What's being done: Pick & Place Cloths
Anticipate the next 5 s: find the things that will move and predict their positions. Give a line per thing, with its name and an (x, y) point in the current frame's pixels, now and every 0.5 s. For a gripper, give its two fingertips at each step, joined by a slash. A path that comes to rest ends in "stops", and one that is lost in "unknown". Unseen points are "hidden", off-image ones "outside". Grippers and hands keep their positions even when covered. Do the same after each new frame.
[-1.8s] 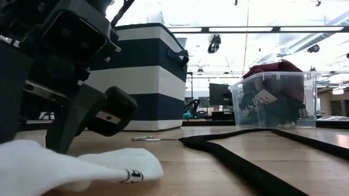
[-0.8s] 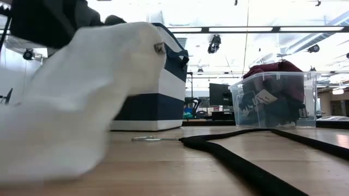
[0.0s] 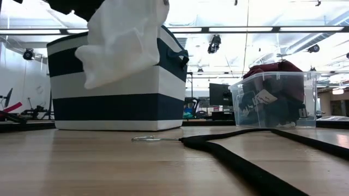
white sock with black logo: (124, 39) (142, 33) (140, 21) (134, 23) (142, 34) hidden hidden hidden hidden hidden hidden
robot's left gripper: outside outside outside outside (123, 2)/outside (116, 32)/(101, 18) (115, 33)/(101, 19) (115, 33)/(101, 19) (113, 39)/(98, 26) (115, 36)/(103, 25) (90, 6)/(89, 5)
robot's right gripper: outside outside/(197, 10) outside/(169, 15) outside/(132, 6) (164, 27)/(164, 27) outside outside outside outside (274, 31)/(279, 34) (164, 31)/(164, 31)

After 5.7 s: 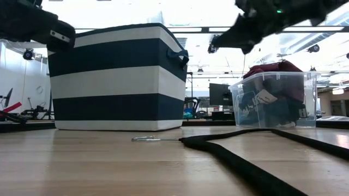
robot's left gripper: (56, 5)/(55, 4) (49, 12)/(48, 11) (43, 12)/(42, 11) (47, 22)/(46, 22) (50, 17)/(49, 17) (65, 30)/(65, 30) (84, 42)/(84, 42) (84, 48)/(83, 47) stops
robot's right gripper: (209, 43)/(209, 43) (241, 46)/(241, 46) (261, 44)/(261, 44) (272, 44)/(272, 44) (275, 48)/(275, 48) (274, 51)/(274, 51) stops

